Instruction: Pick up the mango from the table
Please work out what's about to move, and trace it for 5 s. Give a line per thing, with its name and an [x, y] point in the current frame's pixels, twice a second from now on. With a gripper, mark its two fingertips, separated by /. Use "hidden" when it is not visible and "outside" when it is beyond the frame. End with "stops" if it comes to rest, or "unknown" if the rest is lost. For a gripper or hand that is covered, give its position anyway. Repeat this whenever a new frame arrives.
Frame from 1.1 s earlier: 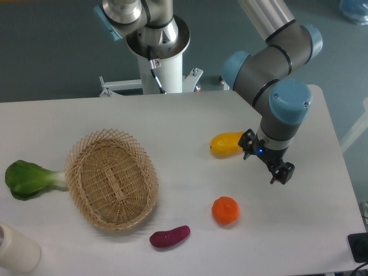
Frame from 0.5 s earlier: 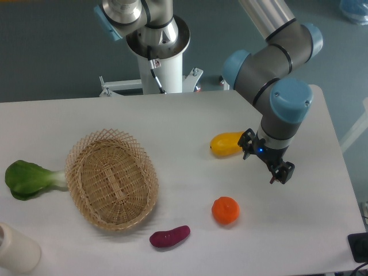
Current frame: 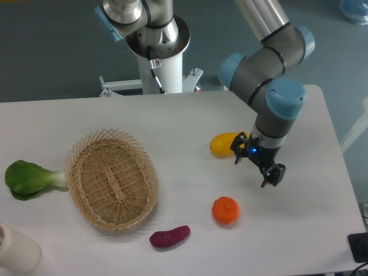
yellow mango: [229, 144] [229, 144] [229, 144] [229, 144] [229, 144] [231, 144] [236, 145] [241, 145] [251, 152] [256, 159] [259, 162]
gripper: [263, 185]/[239, 164] [247, 169]/[227, 148] [237, 153]/[219, 131] [232, 152]/[215, 130] [229, 151]/[212, 129] [229, 155]/[213, 134] [226, 153]/[216, 140] [238, 155]/[227, 142] [249, 162]/[236, 150] [256, 171]/[241, 160] [259, 174]/[243, 163]

